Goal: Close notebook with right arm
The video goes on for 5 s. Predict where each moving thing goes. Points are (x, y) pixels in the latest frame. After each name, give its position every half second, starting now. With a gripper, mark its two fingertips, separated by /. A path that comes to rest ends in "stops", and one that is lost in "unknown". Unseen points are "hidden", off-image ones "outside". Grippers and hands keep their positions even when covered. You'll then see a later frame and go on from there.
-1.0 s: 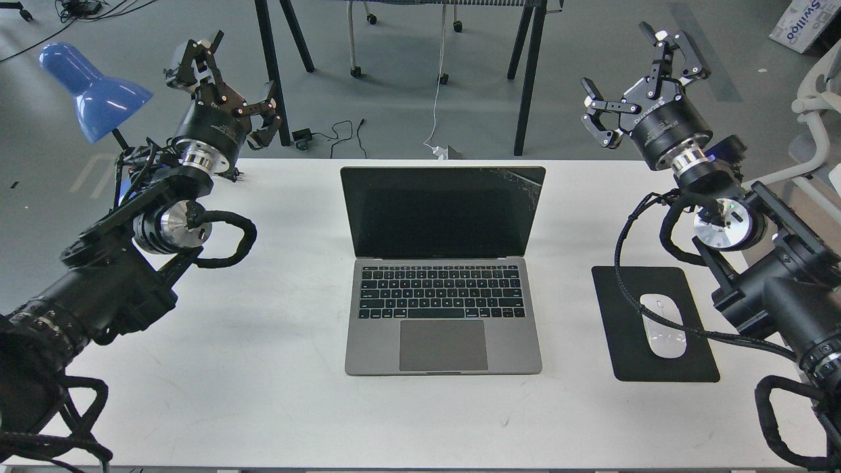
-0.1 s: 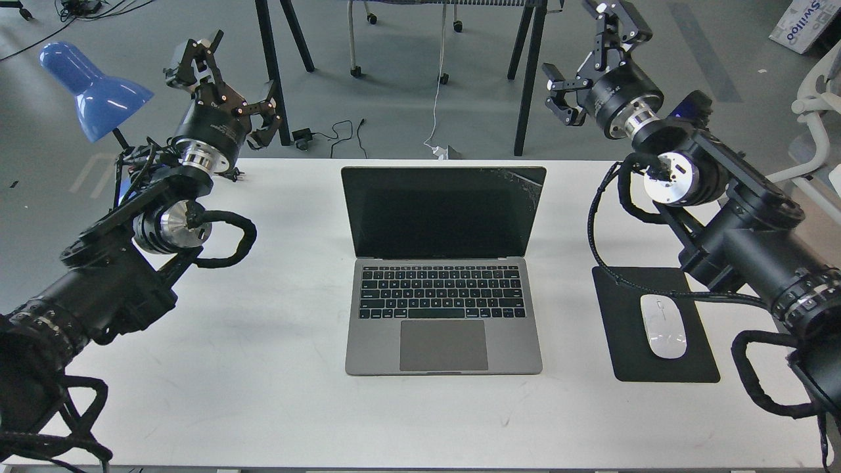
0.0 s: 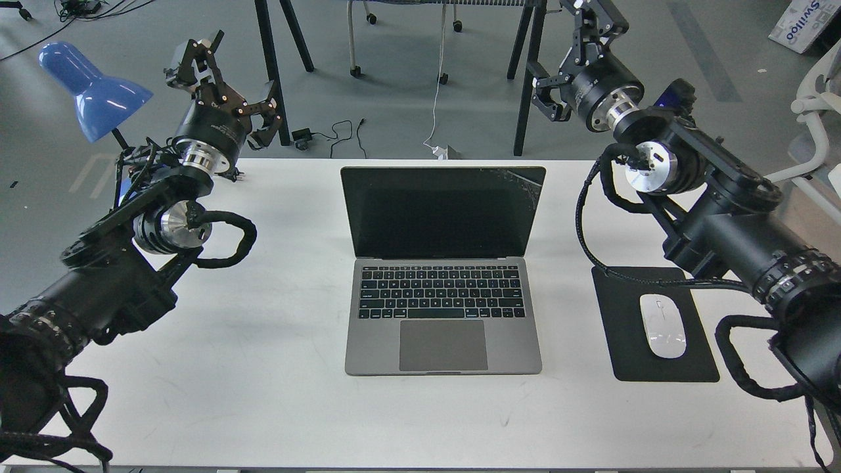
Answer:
grey laptop: (443, 271) (443, 271) (443, 271) (443, 271) (443, 272) (444, 280) (444, 286) (444, 291) (444, 290) (444, 292) (444, 300)
robot's right gripper: (569, 1)/(536, 60) outside/(538, 60) (535, 14)/(524, 73) (505, 51)/(506, 106) (477, 78)/(488, 130) (434, 95)/(449, 146) (425, 125)/(444, 175) (414, 147)/(439, 192) (405, 133)/(435, 176) (414, 148)/(445, 188) (399, 173)/(434, 209)

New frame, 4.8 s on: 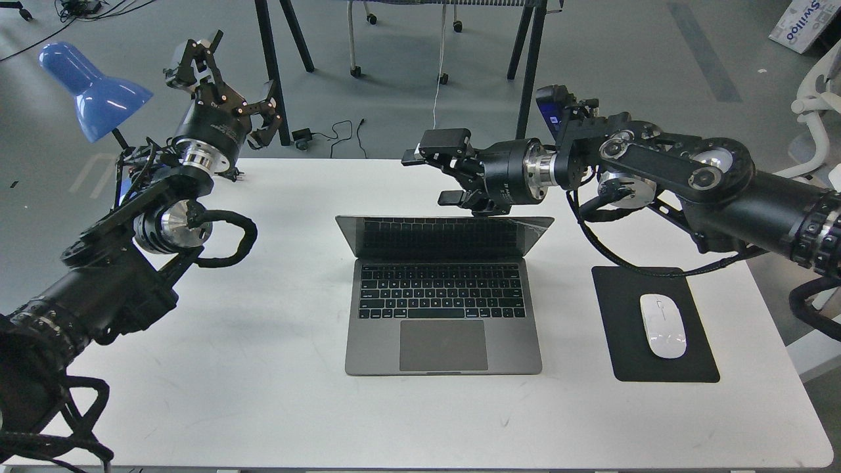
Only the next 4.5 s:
grey laptop: (444, 294) (444, 310) stops
robot's right gripper: (408, 160)/(440, 198) (385, 196)/(422, 229) (363, 270)/(404, 294) (369, 312)/(409, 333) (386, 314)/(424, 337) (371, 237)/(407, 267) (451, 71)/(468, 121) outside/(517, 49) (603, 8)/(551, 59) (608, 26)/(555, 73)

